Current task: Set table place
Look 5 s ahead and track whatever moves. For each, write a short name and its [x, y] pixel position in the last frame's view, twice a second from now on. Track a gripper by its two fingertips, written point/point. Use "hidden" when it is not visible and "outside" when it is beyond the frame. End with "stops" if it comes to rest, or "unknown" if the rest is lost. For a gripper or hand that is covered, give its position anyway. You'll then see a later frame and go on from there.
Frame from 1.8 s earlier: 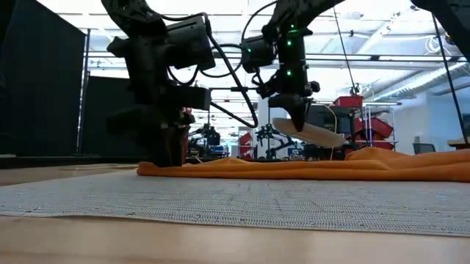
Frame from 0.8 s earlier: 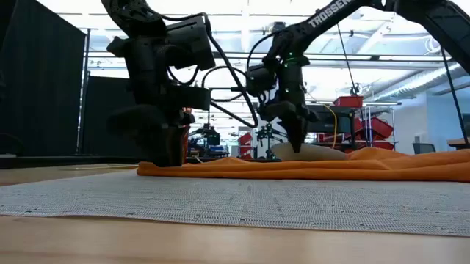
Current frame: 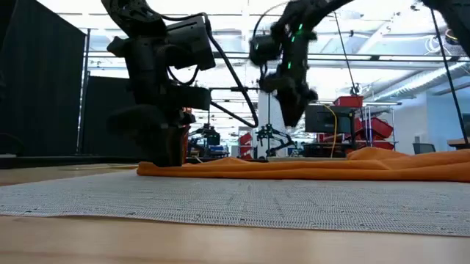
orange cloth napkin: [314, 168] [314, 168] [314, 168] [314, 168] [314, 168] [319, 167] [317, 167] [306, 169] [288, 168] [270, 168] [255, 168]
grey woven placemat: [257, 197] [257, 197] [257, 197] [257, 197] [257, 197] [261, 195] [260, 196] [251, 200] [243, 202] [235, 204] [230, 206]
left gripper: [163, 167]/[175, 166] [163, 167]/[175, 166] [163, 167]/[175, 166] [163, 167]/[175, 166] [162, 167]/[174, 166] [167, 167]/[177, 166] [163, 167]/[173, 166] [147, 167]/[158, 167] [130, 168]/[140, 167] [113, 168]/[122, 167] [98, 168]/[107, 167]
right gripper: [288, 128]/[295, 125] [333, 127]/[342, 127] [378, 127]/[389, 128] [418, 127]/[432, 129] [443, 127]/[456, 132] [449, 125]/[459, 133] [430, 98]/[432, 111] [425, 92]/[426, 107] [425, 91]/[425, 106] [426, 92]/[426, 106] [430, 100]/[431, 113]

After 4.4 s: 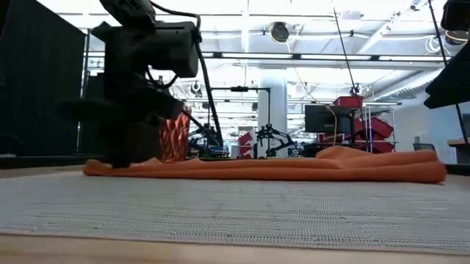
orange cloth napkin: [273, 168] [258, 168] [246, 168] [239, 168] [239, 168] [239, 168] [239, 168] [239, 168] [239, 167] [242, 162] [255, 153]
grey woven placemat: [236, 203] [231, 205] [226, 207] stops
left gripper: [116, 168]/[125, 167] [101, 168]/[110, 167] [89, 168]/[99, 167] [81, 168]/[91, 167] [81, 168]/[91, 167] [81, 168]/[91, 167] [81, 168]/[91, 167] [81, 168]/[91, 167] [81, 168]/[91, 167] [81, 168]/[91, 167] [85, 168]/[95, 167]
right gripper: [425, 90]/[425, 105] [429, 99]/[430, 112] [440, 115]/[443, 125] [448, 140]/[456, 148] [436, 155]/[447, 162] [424, 153]/[432, 166] [411, 149]/[416, 170] [388, 152]/[400, 169] [365, 149]/[378, 161] [356, 138]/[362, 143] [350, 102]/[356, 107]

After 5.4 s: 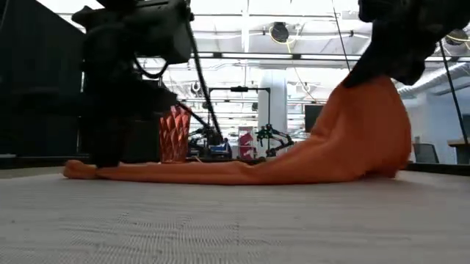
orange cloth napkin: [275, 147] [291, 143] [306, 140] [315, 138] [313, 139] [305, 140] [271, 142] [237, 144] [227, 145] [214, 150] [208, 155]
grey woven placemat: [234, 213] [238, 214] [243, 215] stops
left gripper: [101, 168]/[112, 167] [116, 168]/[127, 167] [131, 167]/[141, 167] [148, 140]/[156, 139] [167, 73]/[173, 72] [183, 20]/[187, 18] outside outside outside outside outside
right gripper: [342, 84]/[348, 88] [340, 75]/[346, 80] [337, 67]/[343, 72] [334, 63]/[339, 68] [329, 66]/[334, 70] [312, 67]/[318, 72] [250, 63]/[256, 68] [187, 59]/[194, 64] [179, 57]/[186, 63] [151, 76]/[159, 82] [150, 91]/[159, 99]

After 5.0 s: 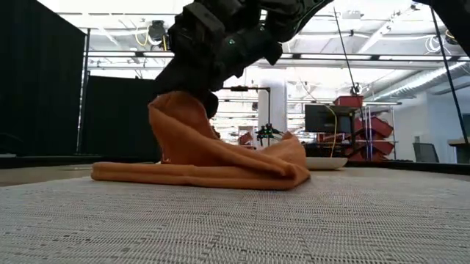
orange cloth napkin: [208, 155] [206, 165] stops
left gripper: outside outside [103, 23]/[108, 21] [116, 21]/[120, 20] [118, 21]/[122, 19] [120, 21]/[124, 18] [102, 43]/[112, 45] [112, 51]/[120, 48] [115, 51]/[124, 47] [118, 50]/[127, 46] [119, 50]/[128, 46]
right gripper: [150, 91]/[159, 99] [166, 117]/[178, 136] [198, 107]/[192, 133] [278, 9]/[271, 59] [284, 51]/[286, 91] [291, 92]/[301, 122] [258, 95]/[267, 118] [274, 109]/[280, 131] [264, 116]/[269, 138] [257, 121]/[261, 144] [253, 126]/[256, 145]

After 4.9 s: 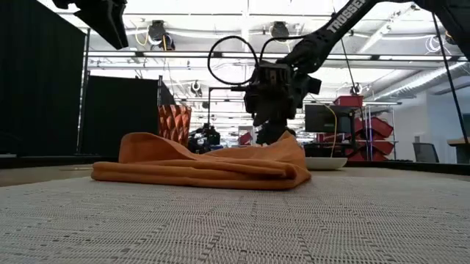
right gripper: [254, 125]/[257, 144] [251, 127]/[254, 145] [240, 132]/[245, 144] [234, 135]/[240, 144] [233, 137]/[243, 146] [229, 140]/[247, 148] [231, 141]/[245, 149] [224, 138]/[239, 148] [215, 143]/[234, 150] [209, 144]/[231, 152] [211, 133]/[228, 150]

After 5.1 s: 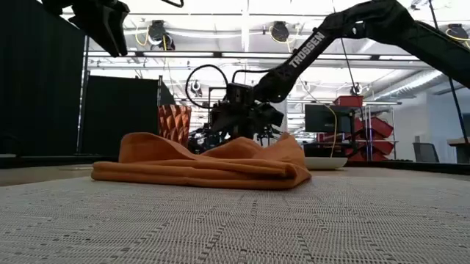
right gripper: [211, 132]/[228, 150] [207, 141]/[224, 152] [217, 144]/[227, 153] [222, 145]/[229, 153] [219, 146]/[225, 154] [213, 148]/[220, 155] [209, 150]/[216, 156] [206, 151]/[213, 156] [203, 152]/[209, 157] stops

